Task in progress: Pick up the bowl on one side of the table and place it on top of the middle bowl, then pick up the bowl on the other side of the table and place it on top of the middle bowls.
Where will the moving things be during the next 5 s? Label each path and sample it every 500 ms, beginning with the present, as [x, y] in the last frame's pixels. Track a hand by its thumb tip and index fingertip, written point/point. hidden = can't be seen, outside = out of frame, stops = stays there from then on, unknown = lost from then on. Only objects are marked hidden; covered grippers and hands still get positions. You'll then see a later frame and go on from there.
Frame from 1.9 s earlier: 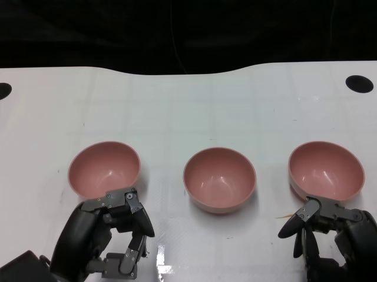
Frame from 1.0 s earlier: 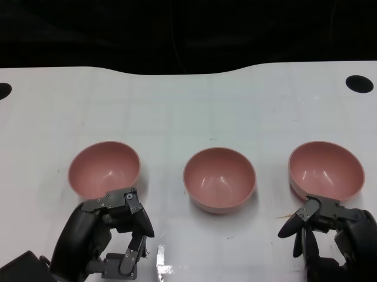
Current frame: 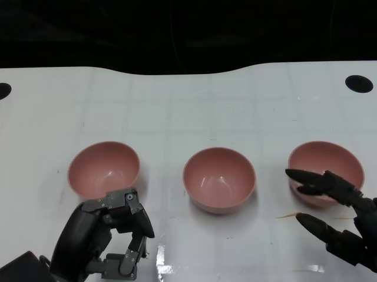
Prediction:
pink bowl: [326, 174] [326, 174] [326, 174] [328, 173] [328, 149] [284, 153] [241, 158] [224, 167] [222, 167] [220, 164] [220, 164]
right robot hand: [296, 216]/[286, 171] [301, 214]/[297, 155] [305, 209]/[298, 152] [312, 211]/[304, 176] [303, 179]/[303, 159] [270, 186]/[267, 164] [237, 193]/[231, 170] [222, 202]/[213, 178] [220, 205]/[204, 173] [230, 199]/[210, 153] [254, 204]/[236, 167]

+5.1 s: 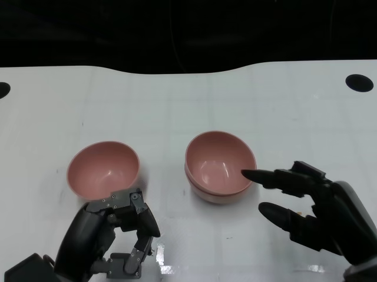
pink bowl: [104, 173] [104, 173] [104, 173] [104, 173] [104, 173] [105, 171] [111, 156] [144, 127] [197, 123] [217, 142] [220, 153]
left robot hand: [148, 229]/[158, 237] [149, 223]/[158, 228] [156, 215]/[161, 180] [134, 206]/[137, 140] [117, 208]/[129, 152] [111, 210]/[127, 175] [126, 192]/[125, 171] [156, 167]/[156, 147] [199, 166]/[203, 146] [207, 180]/[218, 164] [213, 183]/[232, 152]
right robot hand: [259, 206]/[241, 172] [301, 206]/[272, 202] [312, 210]/[284, 206] [316, 208]/[287, 206] [317, 204]/[287, 203] [313, 205]/[284, 205] [311, 206]/[282, 205] [309, 208]/[279, 207] [307, 209]/[277, 209] stops

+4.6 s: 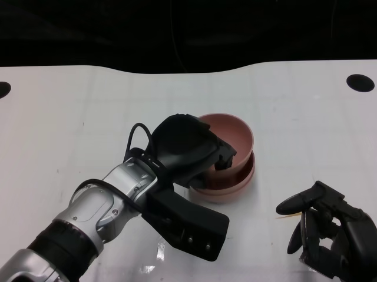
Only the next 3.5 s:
pink bowl: [219, 146] [220, 154] [221, 160] stops
left robot hand: [207, 183]/[219, 169] [214, 183]/[236, 148] [216, 183]/[243, 129] [199, 180]/[216, 120] [175, 185]/[187, 155] [156, 192]/[166, 179] [143, 199]/[154, 195] [138, 203]/[148, 201]

